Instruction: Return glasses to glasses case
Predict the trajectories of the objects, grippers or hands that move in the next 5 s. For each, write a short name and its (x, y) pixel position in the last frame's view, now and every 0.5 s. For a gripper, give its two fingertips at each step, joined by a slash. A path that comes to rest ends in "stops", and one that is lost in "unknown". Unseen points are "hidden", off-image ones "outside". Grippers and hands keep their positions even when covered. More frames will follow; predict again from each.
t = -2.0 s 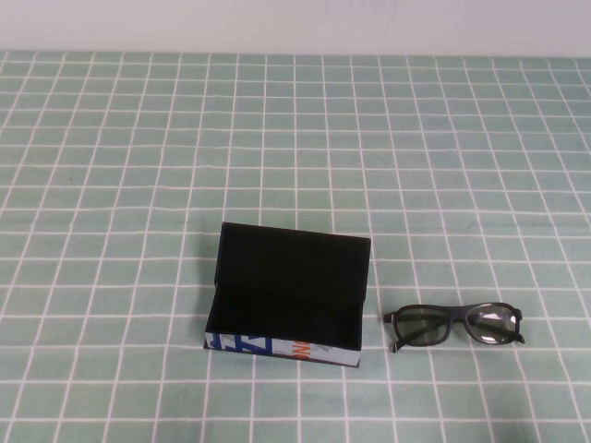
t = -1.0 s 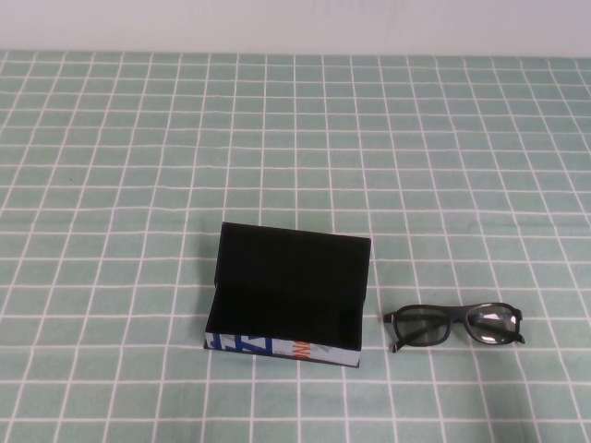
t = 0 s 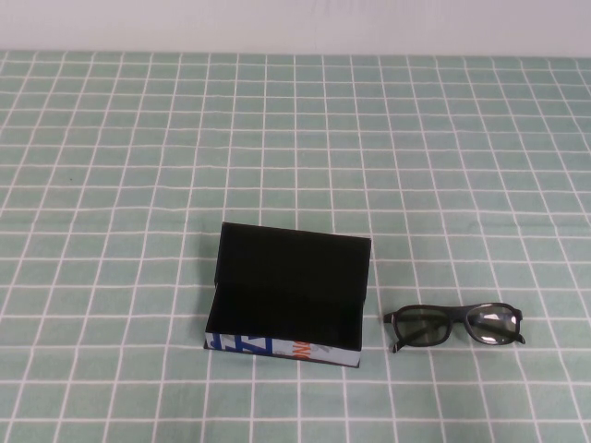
robot's right gripper: outside outside outside (573, 205)/(573, 205) (464, 275)/(464, 267) (456, 328)/(461, 288) (458, 347)/(460, 309) (458, 347)/(460, 309) (457, 329)/(460, 291) (458, 339)/(458, 304) (459, 333)/(459, 316)

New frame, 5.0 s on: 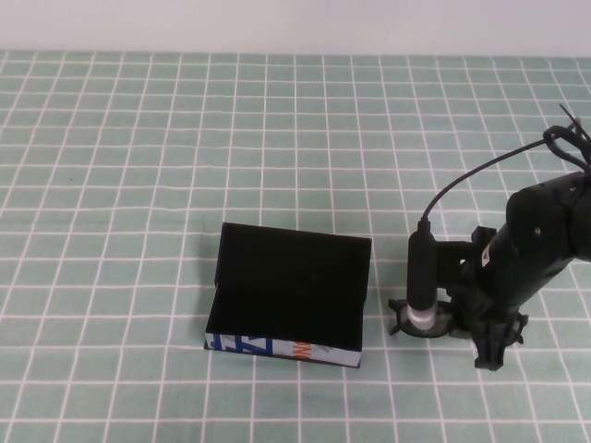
black-framed glasses: (458, 320) (464, 320) (445, 296) (431, 280) (405, 264) (370, 263) (322, 314) (298, 323) (310, 293) (308, 301) (301, 313)
robot's right gripper: (459, 333)/(459, 316) (461, 334)/(461, 326) (442, 313)/(442, 305) (422, 290)/(422, 283) (401, 266)/(402, 260) (354, 284)/(357, 277) (294, 335)/(297, 328) (272, 319)/(275, 313) (300, 295)/(303, 290) (301, 305)/(303, 300) (295, 321)/(297, 315)

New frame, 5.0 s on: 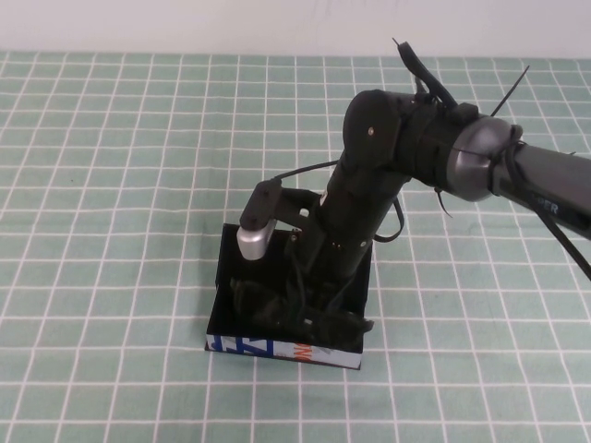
black-framed glasses: (301, 313) (292, 322) (287, 328) (287, 329) (287, 322) (288, 306) (287, 308) (286, 321) (285, 327) stops
robot's right gripper: (295, 321)/(297, 315) (290, 308)/(294, 295) (289, 309)/(294, 292) (291, 314)/(292, 311) (293, 313)/(294, 311) (298, 284)/(299, 283) (282, 291)/(283, 289) (281, 300)/(284, 282) (273, 198)/(273, 198) (342, 95)/(342, 95) (395, 43)/(395, 43)

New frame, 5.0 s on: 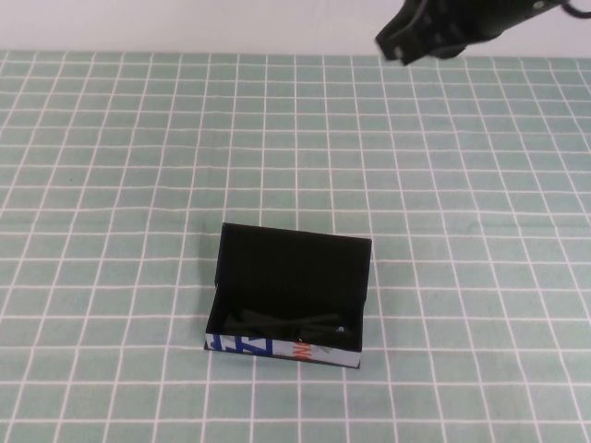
black glasses case with printed side: (288, 294) (288, 294) (288, 294) (288, 294) (288, 294) (288, 295) (288, 295) (288, 299) (287, 310) (286, 320) (285, 328)
robot's left gripper: outside outside (120, 283)/(120, 283) (250, 368)/(250, 368) (270, 363)/(270, 363) (281, 359)/(281, 359) (283, 370)/(283, 370) stops
robot's right gripper: (395, 43)/(395, 43) (388, 85)/(388, 85) (365, 150)/(365, 150) (332, 189)/(332, 189) (323, 200)/(323, 200) (307, 237)/(307, 237) (289, 217)/(289, 217) (290, 203)/(290, 203) (305, 232)/(305, 232) (279, 251)/(279, 251) (279, 314)/(279, 314)

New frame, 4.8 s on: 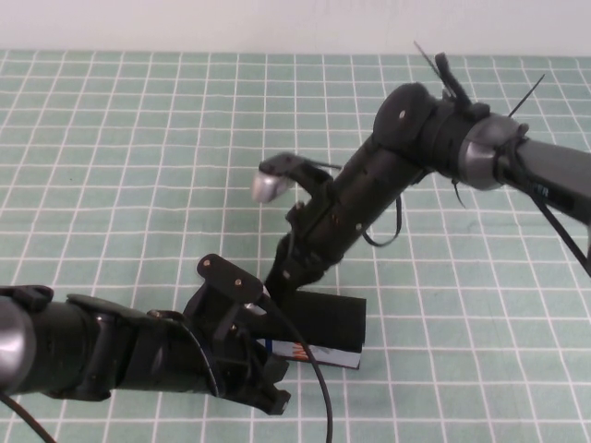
robot's left gripper: (284, 371)/(284, 371) (289, 370)/(289, 370) (301, 300)/(301, 300) (140, 293)/(140, 293) (10, 185)/(10, 185) outside (6, 292)/(6, 292) (5, 291)/(5, 291) (11, 294)/(11, 294) outside outside
robot's right gripper: (272, 297)/(272, 297) (281, 307)/(281, 307) (314, 129)/(314, 129) outside outside outside outside stops

